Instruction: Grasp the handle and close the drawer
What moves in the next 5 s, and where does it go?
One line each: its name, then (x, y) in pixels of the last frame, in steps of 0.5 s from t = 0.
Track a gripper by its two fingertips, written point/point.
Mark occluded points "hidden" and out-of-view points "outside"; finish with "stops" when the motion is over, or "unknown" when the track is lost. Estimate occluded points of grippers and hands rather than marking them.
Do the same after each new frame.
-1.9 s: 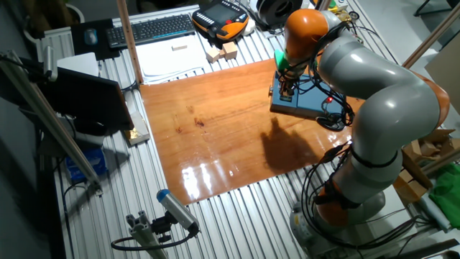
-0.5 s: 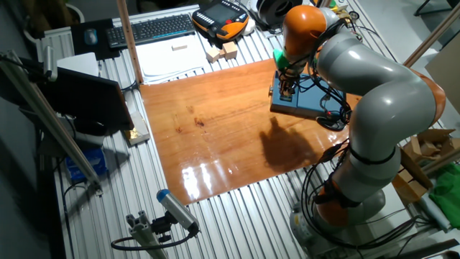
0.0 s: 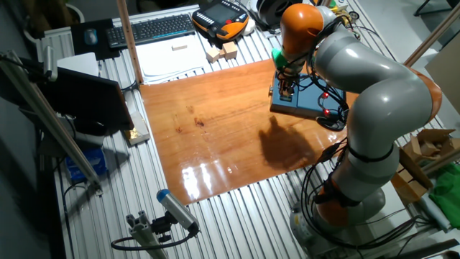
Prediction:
gripper: (281, 92)/(281, 92) (277, 90)/(277, 90) (271, 90)/(271, 90) (266, 91)/(266, 92) (265, 92)/(265, 92) (265, 91)/(265, 91) (266, 91)/(266, 91) (266, 91)/(266, 91) (265, 90)/(265, 90) (262, 88)/(263, 89) (262, 83)/(262, 92)

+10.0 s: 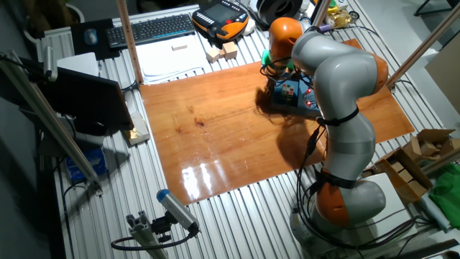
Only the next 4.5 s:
blue drawer box with colorful panel: (308, 96) (308, 97) (309, 97) (310, 97) (311, 97) (312, 98) (314, 99) (316, 99) stops
gripper: (267, 86)/(266, 93) (267, 86)/(267, 93) (268, 86)/(268, 92) (269, 86)/(269, 92) (270, 86)/(270, 92) (272, 85)/(271, 92) (273, 86)/(273, 93) (275, 86)/(275, 93) stops

